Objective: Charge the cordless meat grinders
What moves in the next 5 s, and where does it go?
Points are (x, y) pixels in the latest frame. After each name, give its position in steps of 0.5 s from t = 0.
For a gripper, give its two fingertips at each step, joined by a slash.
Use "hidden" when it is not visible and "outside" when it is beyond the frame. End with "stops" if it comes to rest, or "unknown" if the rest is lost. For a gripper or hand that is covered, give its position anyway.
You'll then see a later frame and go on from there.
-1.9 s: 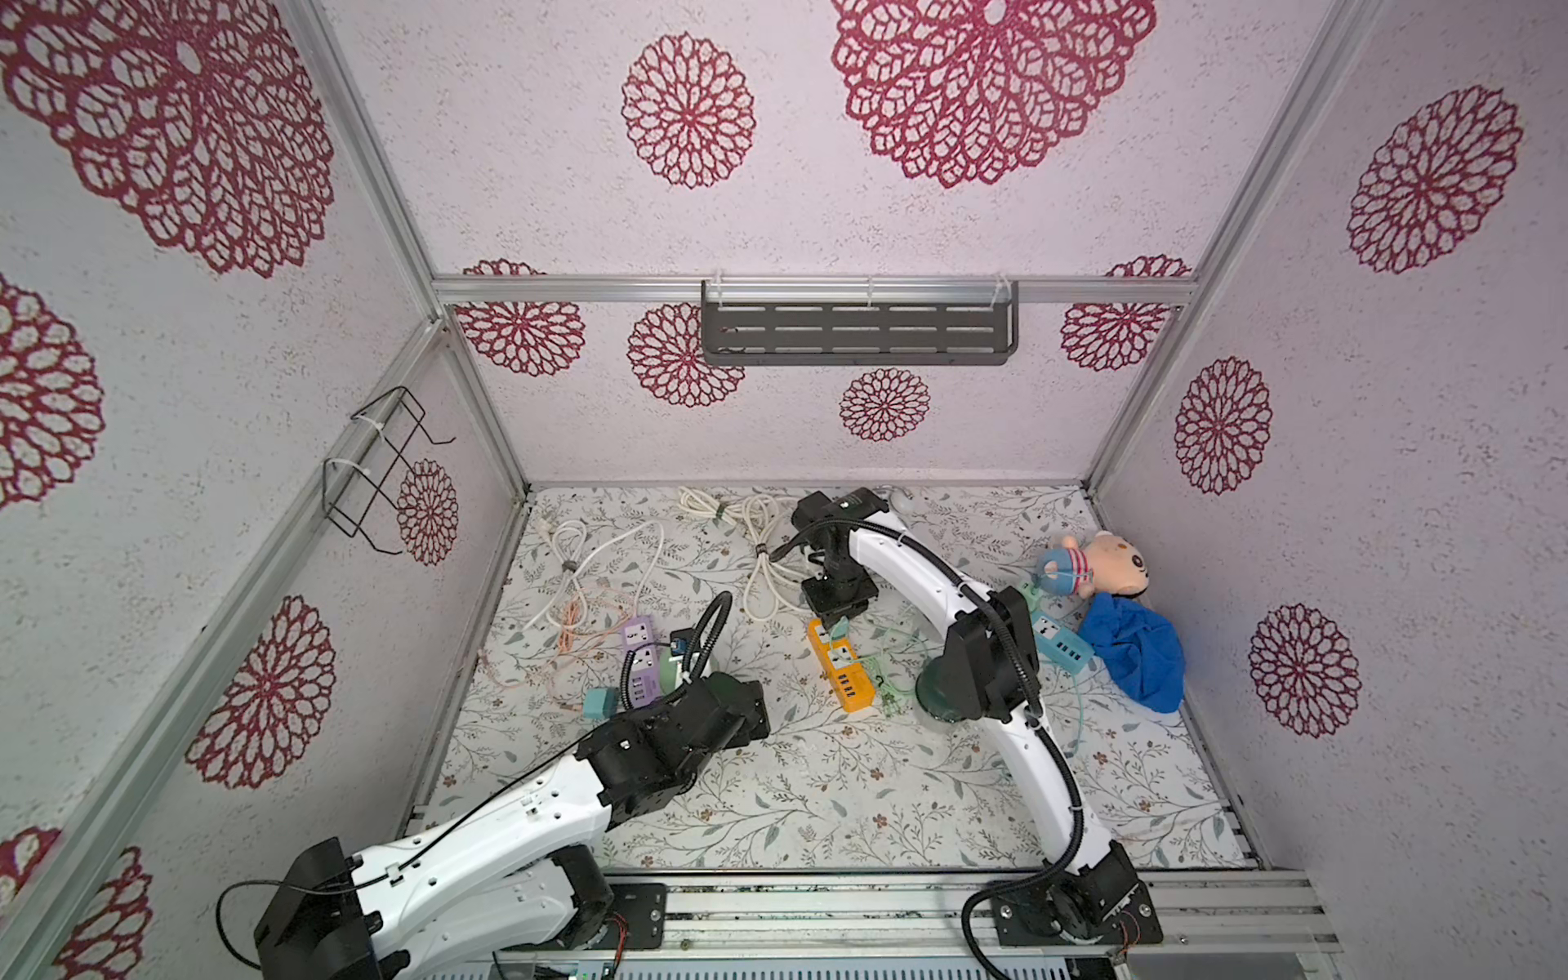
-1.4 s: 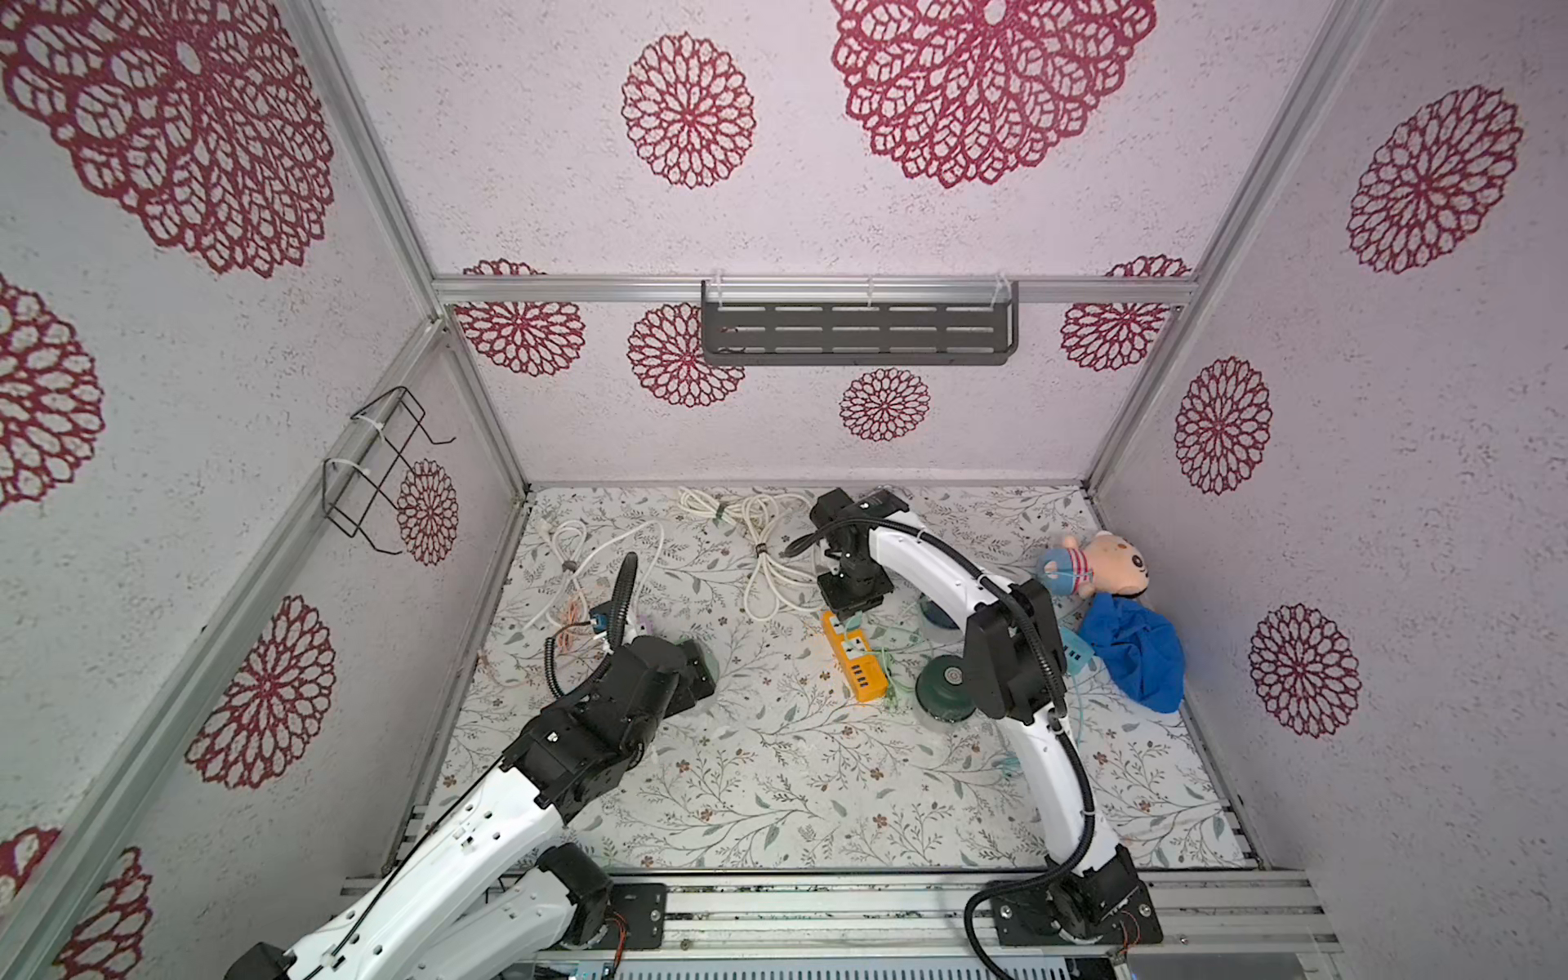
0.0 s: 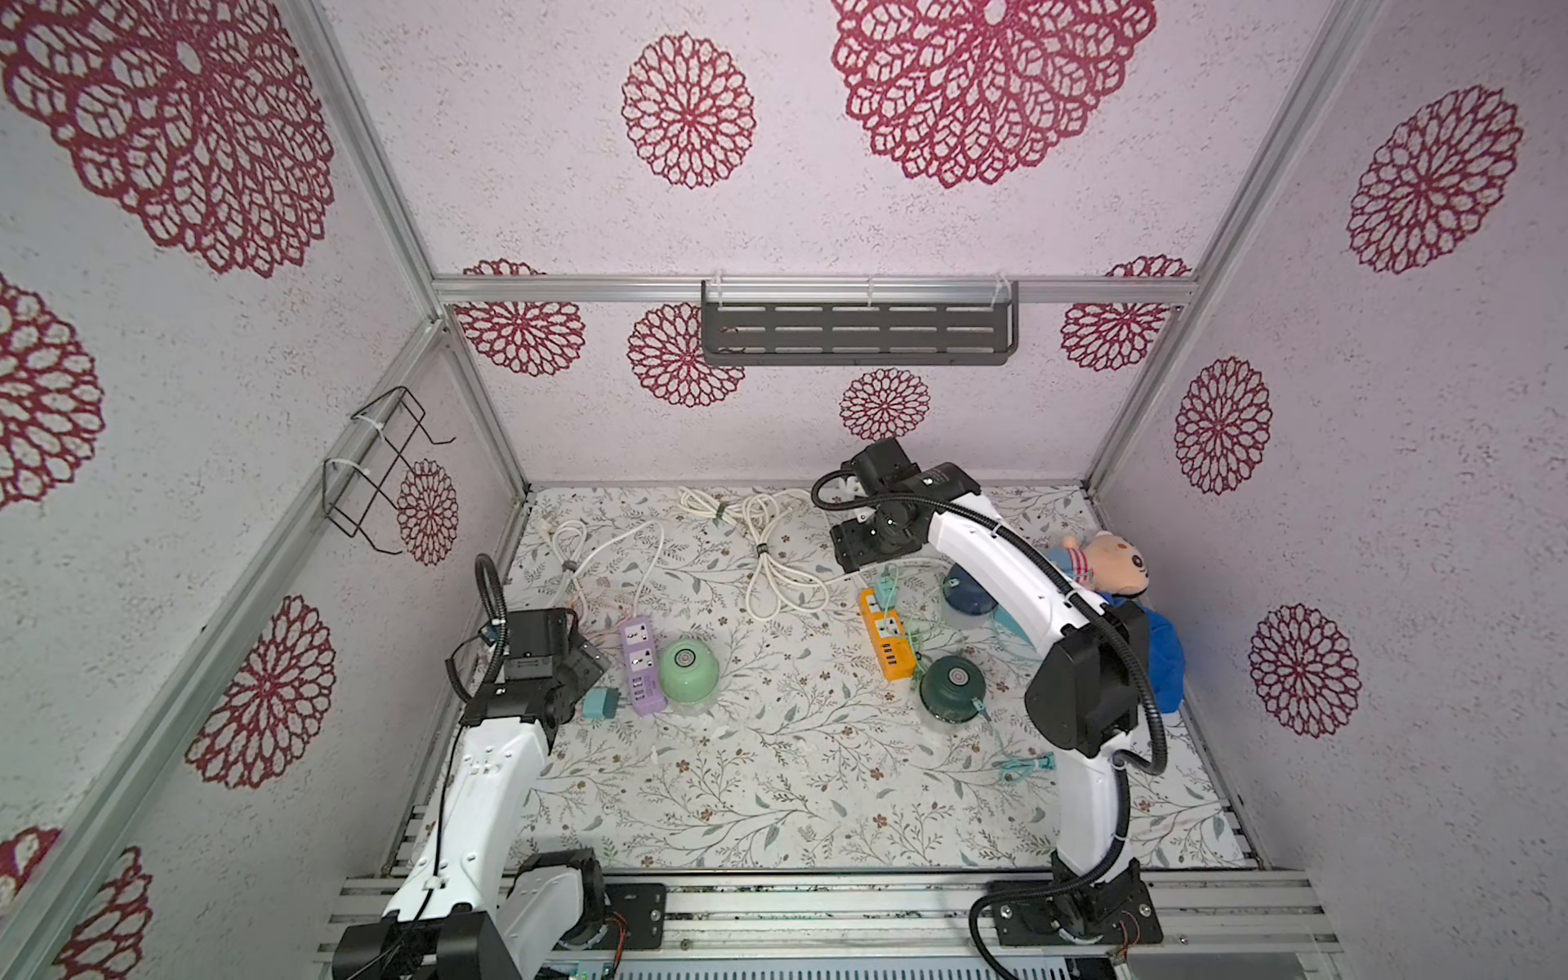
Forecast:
robot's left gripper: (547, 700)/(589, 656) (521, 684)/(544, 658) (522, 694)/(545, 667) (463, 665)/(485, 639) (498, 696)/(517, 676) (510, 684)/(518, 676) (557, 665)/(559, 664) (622, 565)/(624, 564) (568, 637)/(599, 617) (562, 677)/(588, 653) (566, 673)/(595, 662)
robot's right gripper: (841, 557)/(884, 544) (850, 564)/(892, 549) (849, 596)/(889, 581) (833, 609)/(867, 598) (798, 611)/(832, 598) (805, 622)/(839, 609) (815, 623)/(850, 609) (822, 638)/(856, 624) (824, 638)/(859, 624) (812, 638)/(847, 625) (809, 638)/(844, 625)

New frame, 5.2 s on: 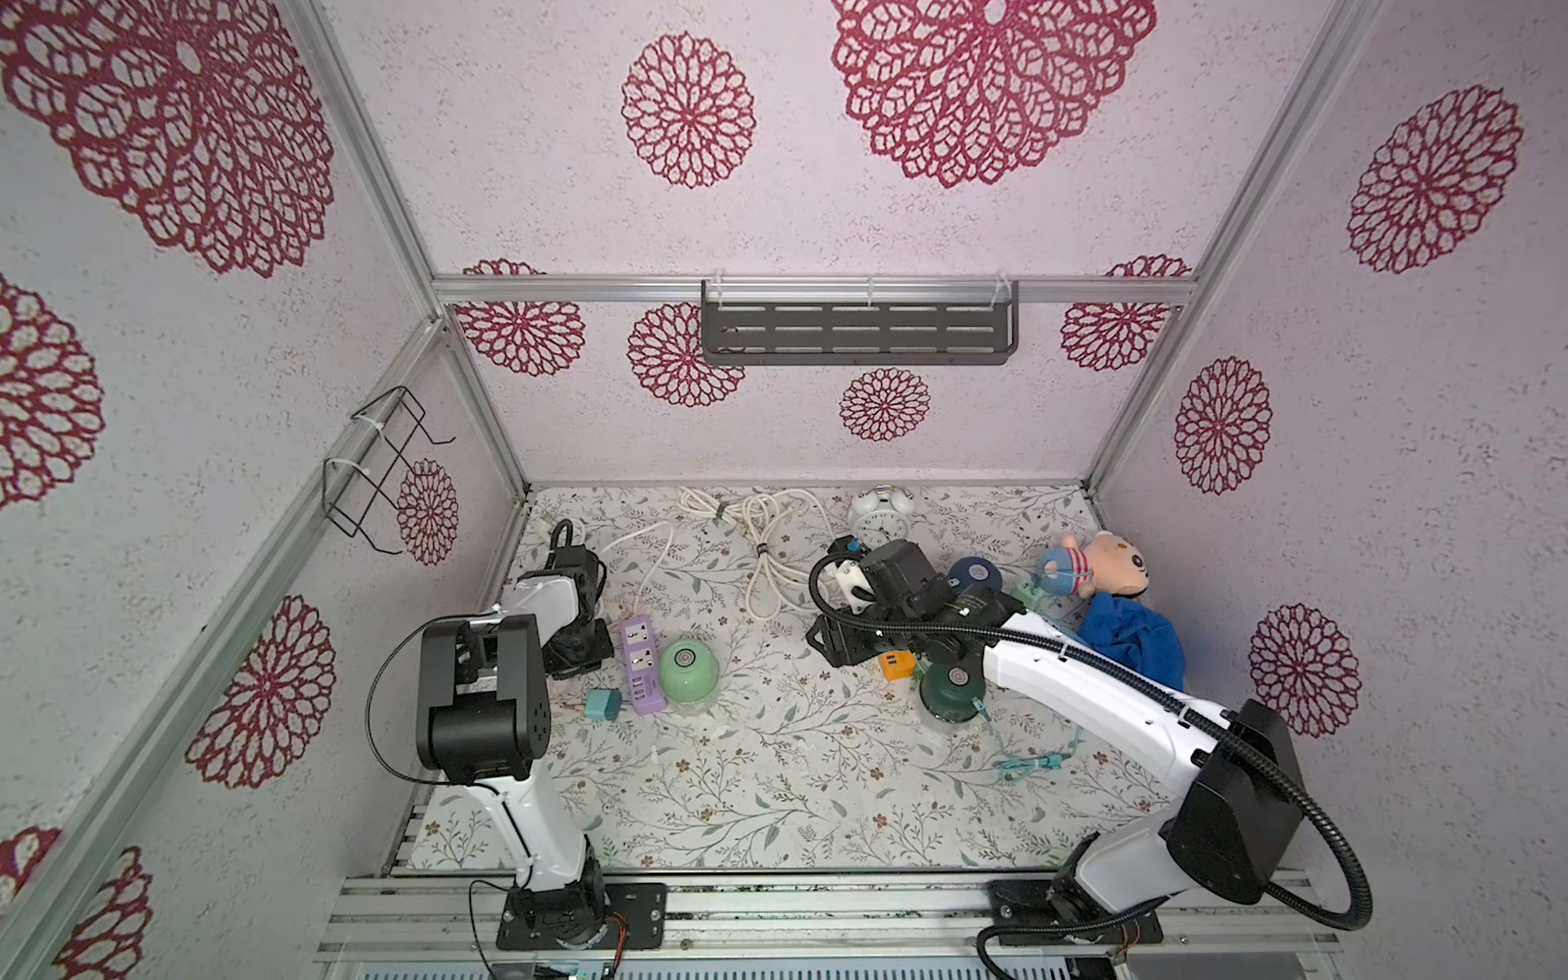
pink charging cable: (581, 639) (581, 637) (703, 563) hidden (835, 666) (828, 674) stops
robot's left gripper: (572, 676)/(584, 673) (567, 611)/(570, 610) (710, 539)/(712, 537) (867, 600)/(870, 599) (840, 665)/(857, 662) (829, 655)/(885, 646) (746, 687)/(806, 673) (730, 702)/(786, 683) (717, 704)/(772, 682) (742, 697)/(789, 676) (813, 661)/(842, 652)
robot's right gripper: (809, 638)/(844, 625) (811, 636)/(846, 623) (822, 628)/(859, 616) (897, 643)/(944, 633) (910, 661)/(956, 651) (913, 663)/(945, 656) (848, 752)/(878, 729) (844, 771)/(870, 743) (831, 730)/(845, 716) (850, 719)/(857, 714) (845, 661)/(849, 660)

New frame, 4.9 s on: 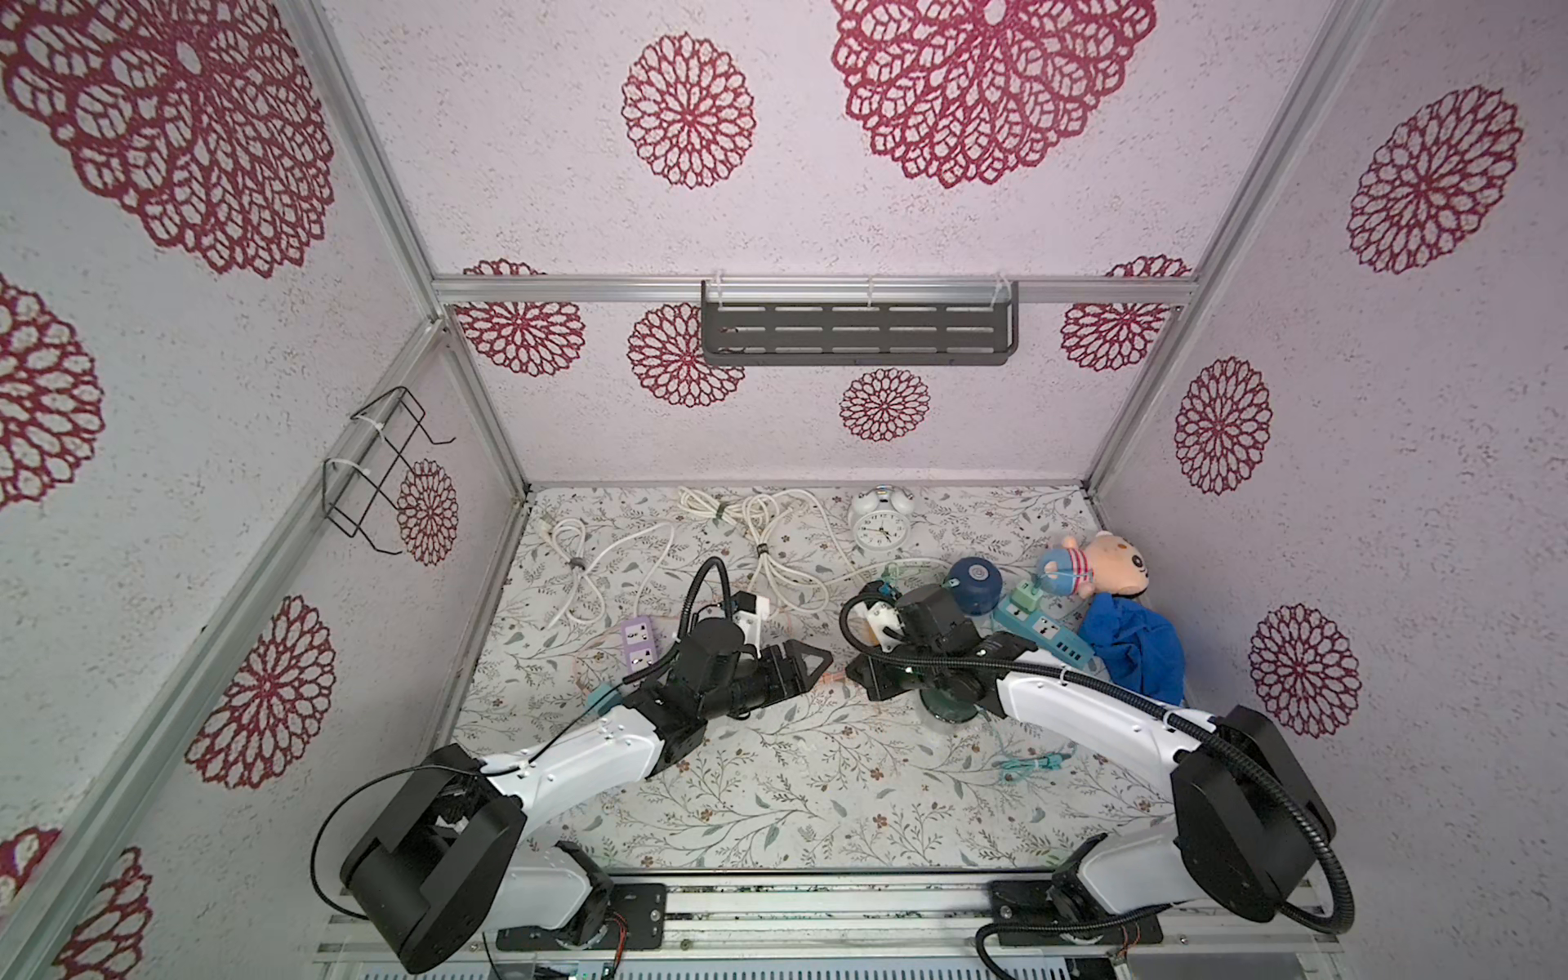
pink charging cable: (826, 679) (799, 661) (807, 655) (812, 658) (806, 661) (804, 664) (805, 663) (805, 665) (801, 681) stops
robot's left gripper: (802, 671)/(831, 659) (842, 612)/(867, 614) (857, 610)/(871, 613) (855, 625)/(857, 626) (842, 624)/(845, 625) (847, 628)/(849, 629) (848, 631)/(850, 632) (770, 624)/(799, 630) (797, 614)/(815, 610) (809, 603)/(817, 601) (811, 611)/(819, 610)
robot's right gripper: (848, 672)/(853, 671) (828, 586)/(831, 586) (826, 554)/(828, 555) (829, 545)/(848, 553) (839, 572)/(851, 574) (821, 580)/(829, 583) (811, 582)/(815, 583) (827, 595)/(828, 595) (819, 624)/(820, 623) stops

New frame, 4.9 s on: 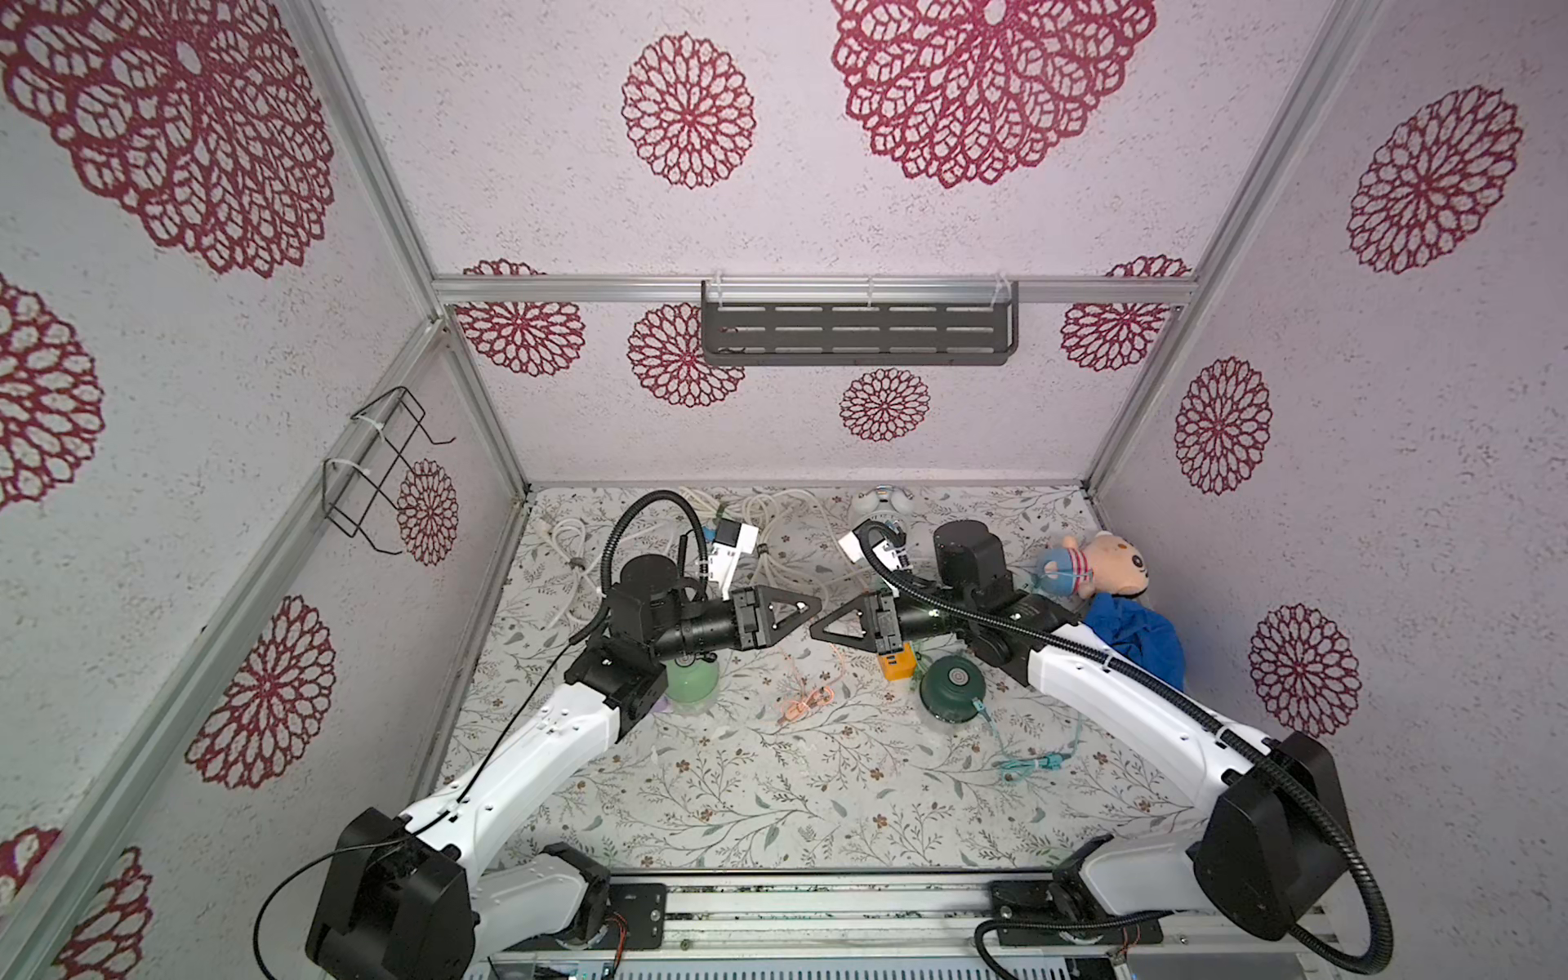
pink charging cable: (804, 686) (799, 691) (784, 679) (775, 680) (770, 683) (772, 686) (773, 691) (784, 709) stops
robot's left gripper: (810, 608)/(820, 607) (814, 612)/(816, 612) (776, 592)/(780, 590) (765, 602)/(768, 599) (765, 603)/(768, 600) (767, 606)/(770, 603) (725, 631)/(768, 599) (648, 669)/(712, 647) (650, 670)/(714, 658) (641, 702)/(707, 689) (655, 694)/(718, 688)
robot's right gripper: (811, 632)/(811, 631) (811, 633)/(814, 631) (816, 619)/(837, 604) (771, 633)/(795, 611) (767, 623)/(780, 611) (767, 622)/(773, 616) (774, 626)/(777, 623) (807, 668)/(809, 665) stops

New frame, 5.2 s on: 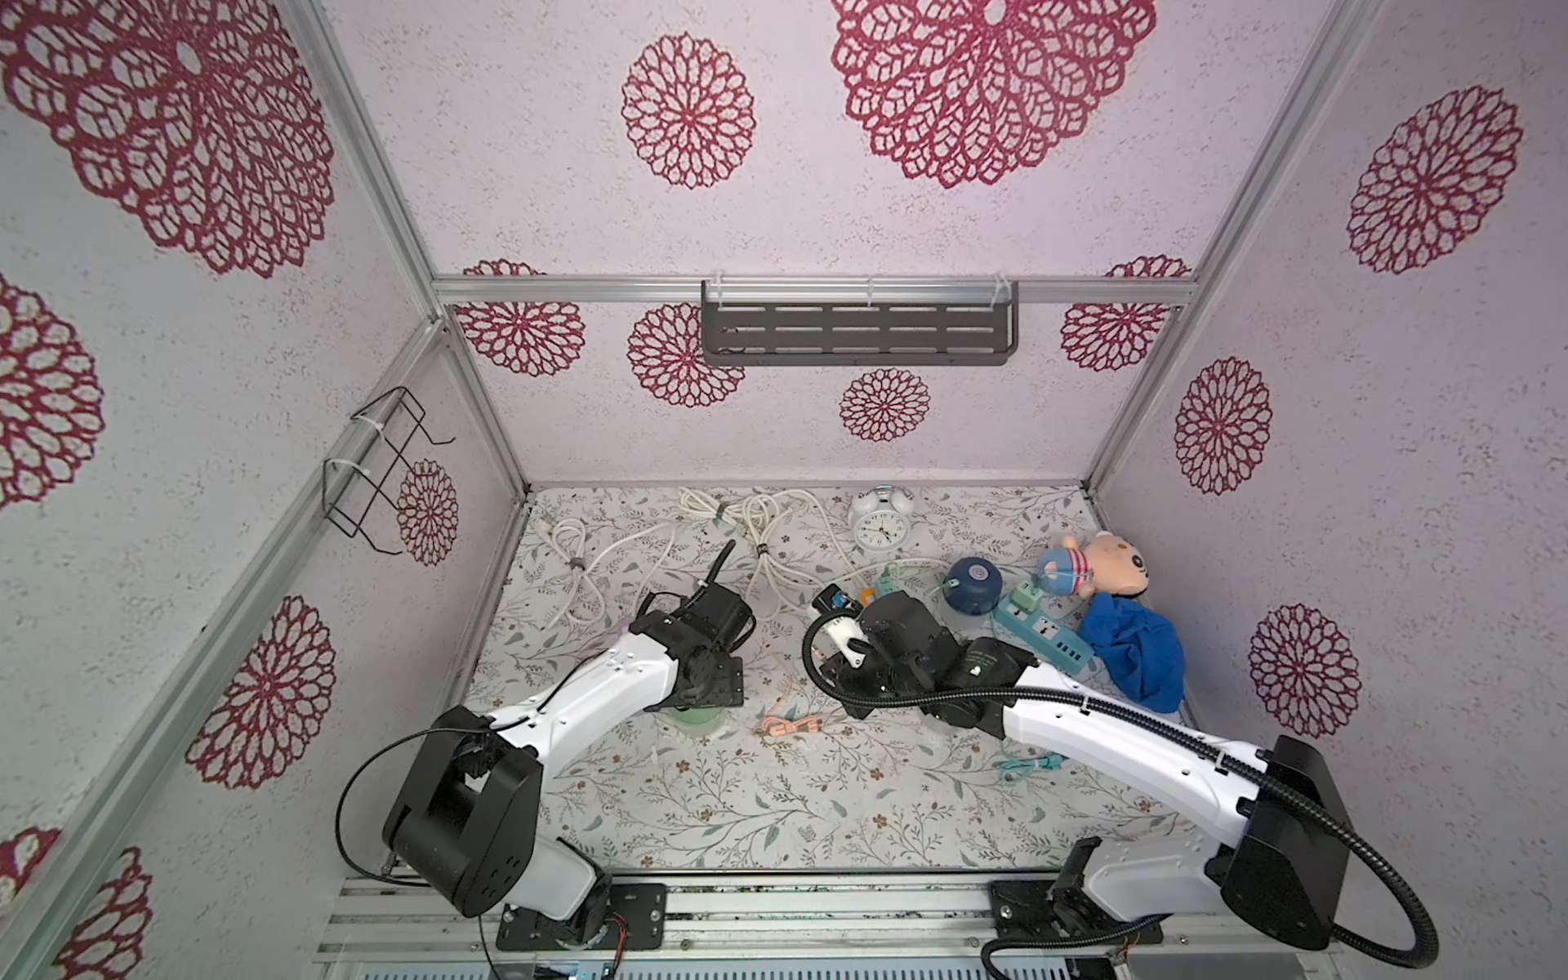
light green meat grinder: (701, 703) (733, 706) (737, 698) (737, 696) (736, 697) (737, 701) (738, 700) (740, 698) (740, 696) (740, 693) (757, 679)
robot's left gripper: (667, 696)/(727, 692) (701, 692)/(767, 689) (677, 687)/(740, 685) (714, 731)/(774, 746) (702, 736)/(762, 756) (704, 714)/(762, 733) (711, 708)/(767, 724) (715, 700)/(771, 717) (716, 697)/(770, 712) (717, 695)/(768, 709) (734, 681)/(786, 703)
robot's right gripper: (825, 669)/(828, 666) (850, 665)/(853, 663) (814, 661)/(817, 659) (775, 657)/(778, 655) (735, 643)/(738, 642) (728, 663)/(730, 661) (730, 669)/(732, 668) (730, 669)/(732, 668) (729, 669)/(731, 667) (728, 666)/(730, 665) (752, 653)/(754, 652)

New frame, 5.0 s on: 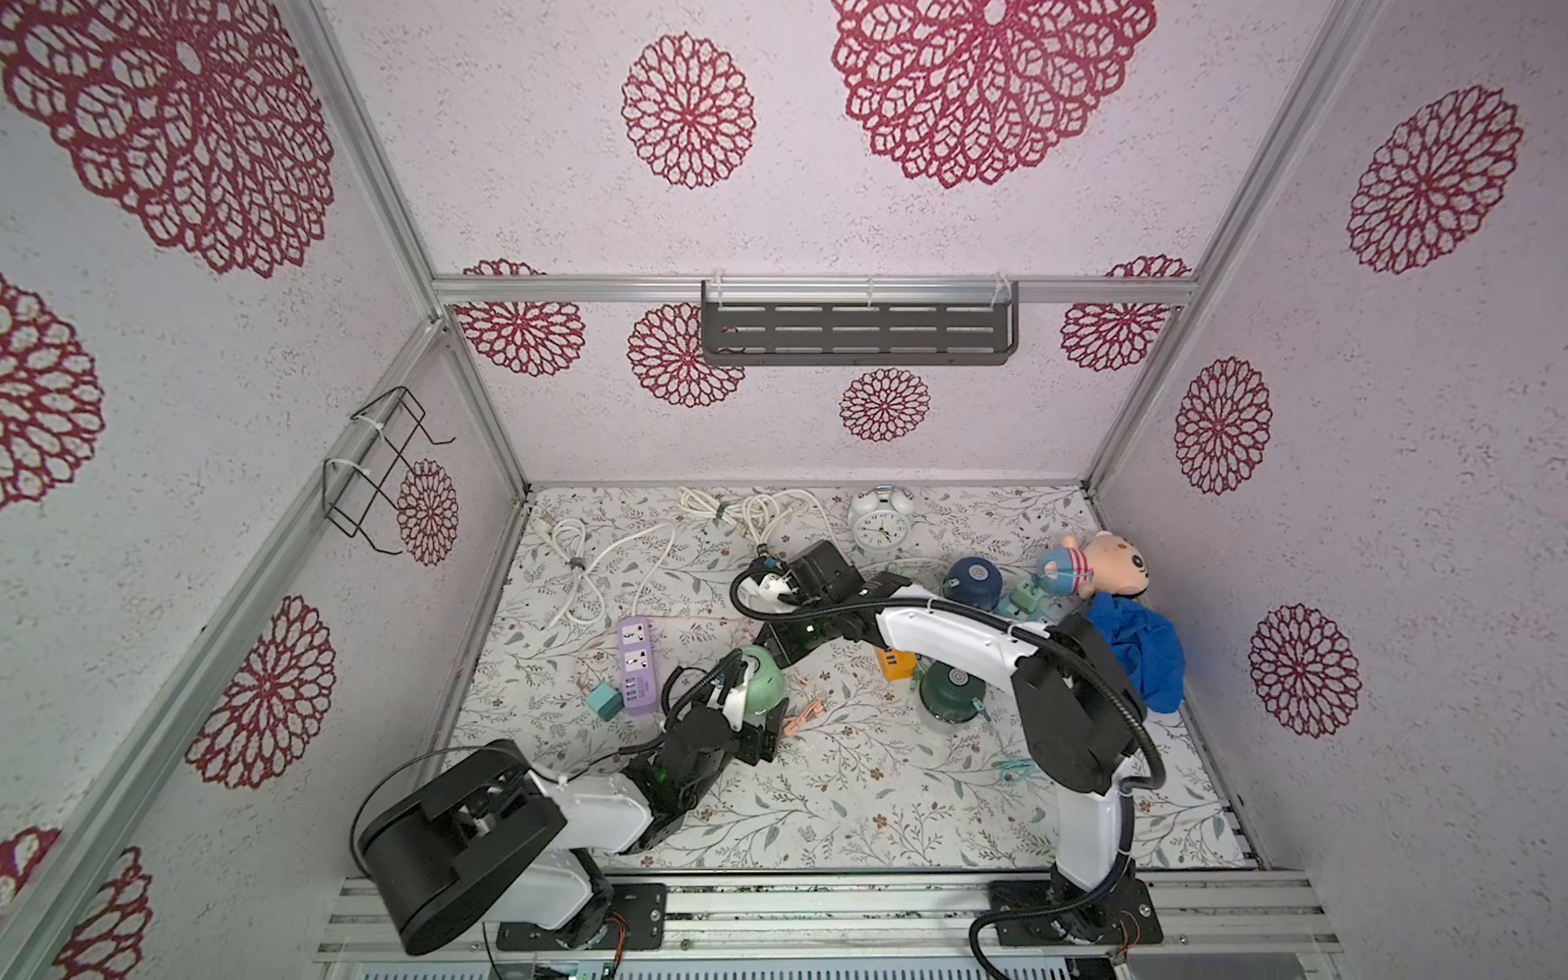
light green meat grinder: (757, 679) (761, 629) (758, 606) (761, 601) (759, 601) (758, 602) (757, 604) stops
robot's left gripper: (734, 681)/(786, 703) (731, 622)/(787, 652) (727, 596)/(782, 632) (722, 594)/(776, 631) (719, 597)/(772, 634) (717, 600)/(769, 637) stops
robot's right gripper: (752, 653)/(754, 652) (801, 624)/(804, 622) (820, 634)/(823, 631) (802, 645)/(804, 642) (794, 644)/(797, 641) stops

